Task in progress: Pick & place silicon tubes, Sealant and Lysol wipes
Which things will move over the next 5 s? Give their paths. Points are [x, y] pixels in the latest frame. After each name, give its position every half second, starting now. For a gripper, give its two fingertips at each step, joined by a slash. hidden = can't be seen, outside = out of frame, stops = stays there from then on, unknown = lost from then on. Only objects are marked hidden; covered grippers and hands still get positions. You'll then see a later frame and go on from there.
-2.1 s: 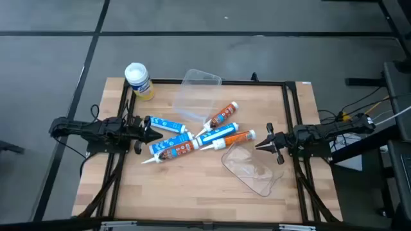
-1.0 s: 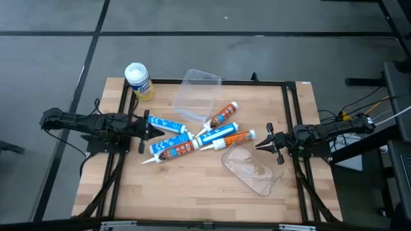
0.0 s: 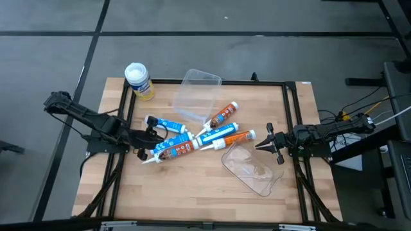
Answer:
robot's left gripper: [165, 139]/[164, 141] [167, 133]/[165, 141] [167, 125]/[165, 137] [167, 119]/[167, 131] [167, 122]/[166, 133] [167, 119]/[166, 130] [166, 120]/[164, 131] [166, 124]/[165, 135] stops

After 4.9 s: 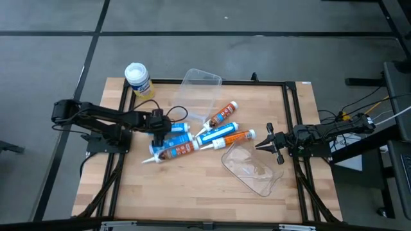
blue silicone tube: [168, 128] [170, 127] [175, 125] [182, 119] [189, 113] [190, 106] [190, 98] [189, 90] [191, 92] [193, 94] [195, 95]
robot's left gripper: [166, 125]/[166, 133] [169, 124]/[169, 132] [174, 122]/[175, 131] [185, 116]/[187, 125] [191, 111]/[192, 120] [190, 104]/[191, 110] [189, 96]/[190, 99] [192, 91]/[194, 93] [195, 93]/[197, 95] stops
robot's right gripper: [256, 149]/[255, 147] [256, 149]/[255, 147] [256, 149]/[255, 147] [256, 149]/[255, 147] [256, 149]/[255, 147] [256, 149]/[255, 147] [254, 142]/[254, 140] [254, 137]/[254, 136] [255, 135]/[254, 135] [261, 122]/[260, 122] [254, 121]/[253, 119]

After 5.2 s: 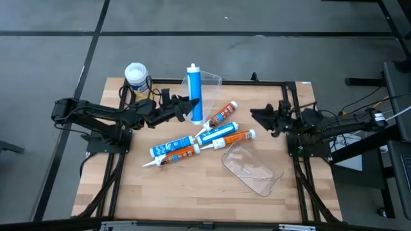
blue silicone tube: [195, 96] [206, 102] [213, 107] [214, 109] [214, 110] [215, 111] [218, 112] [228, 121] [248, 137] [259, 146] [260, 151]
robot's left gripper: [198, 96]/[200, 99] [209, 102]/[211, 106] [215, 108]/[217, 113] [215, 110]/[217, 116] [215, 110]/[217, 116] [215, 110]/[217, 117] [214, 105]/[217, 112] [213, 104]/[217, 112] [212, 98]/[216, 106] stops
robot's right gripper: [251, 115]/[249, 110] [229, 116]/[229, 107] [217, 110]/[219, 98] [210, 105]/[211, 95] [210, 103]/[210, 97] [212, 105]/[212, 99] [215, 106]/[215, 100] [224, 114]/[224, 108] [244, 138]/[244, 132] [252, 143]/[252, 136] [253, 152]/[253, 145]

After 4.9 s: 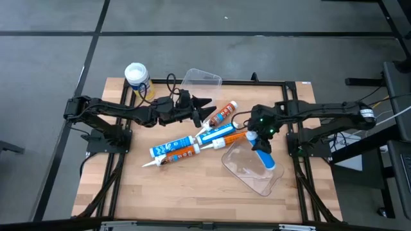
blue silicone tube: [261, 151] [259, 154] [259, 154] [259, 153] [259, 153] [258, 164] stops
clear plastic container: [252, 169] [254, 167] [256, 166] [259, 164] stops
robot's left gripper: [212, 100]/[216, 107] [212, 101]/[216, 108] [212, 101]/[216, 108] [211, 103]/[216, 110] [211, 103]/[216, 110] [211, 103]/[216, 110] [211, 103]/[216, 110] [211, 118]/[214, 127] [188, 130]/[192, 140] [169, 136]/[175, 146] [169, 138]/[173, 151]
robot's right gripper: [253, 150]/[253, 143] [250, 154]/[252, 147] [248, 152]/[250, 145] [247, 152]/[250, 145] [247, 152]/[250, 144] [247, 153]/[250, 143] [247, 150]/[250, 140] [244, 138]/[247, 128] [246, 137]/[249, 127] stops

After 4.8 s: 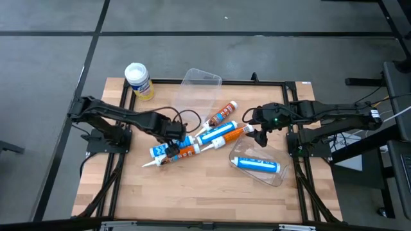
blue silicone tube: [172, 146] [172, 147] [172, 147] [173, 146] [178, 139] [182, 132] [194, 122] [199, 118] [206, 119] [211, 119] [213, 119]
orange sealant tube: [176, 155] [179, 162] [181, 169] [185, 176] [190, 185] [195, 194] [199, 202] [203, 209] [205, 213] stops
robot's left gripper: [169, 135]/[174, 147] [167, 139]/[169, 152] [165, 143]/[168, 154] [166, 144]/[169, 152] [174, 141]/[177, 148] [181, 133]/[185, 140] [193, 126]/[198, 133] [200, 122]/[204, 129] [208, 121]/[211, 129] [217, 121]/[218, 129] [217, 122]/[218, 129]
robot's right gripper: [247, 136]/[250, 125] [247, 135]/[250, 125] [247, 135]/[250, 125] [247, 135]/[250, 125] [247, 135]/[250, 125] [246, 135]/[249, 125] [244, 137]/[247, 126] [241, 138]/[242, 128] [234, 134]/[233, 123] [222, 128]/[222, 117] [213, 125]/[212, 115]

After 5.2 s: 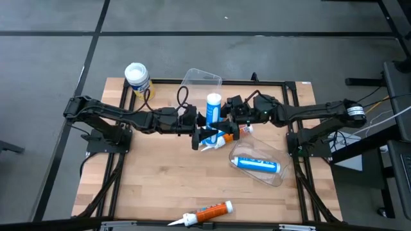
blue silicone tube: [213, 119] [213, 121] [213, 123] [215, 126] [223, 132] [230, 133] [233, 139] [239, 149] [248, 150] [257, 151] [262, 151]
robot's left gripper: [217, 122]/[218, 130] [217, 123]/[218, 130] [217, 124]/[218, 132] [217, 124]/[218, 134] [210, 148]/[209, 156] [192, 179]/[191, 185] [176, 202]/[176, 202] [170, 208]/[170, 208] [177, 203]/[177, 203] [187, 189]/[187, 189] [189, 186]/[189, 186]
robot's right gripper: [209, 125]/[209, 115] [209, 124]/[208, 114] [208, 123]/[208, 115] [209, 128]/[209, 120] [219, 135]/[219, 128] [225, 135]/[225, 128] [228, 142]/[228, 136] [234, 154]/[235, 148] [249, 159]/[251, 152] [256, 154]/[259, 146] [254, 156]/[257, 147]

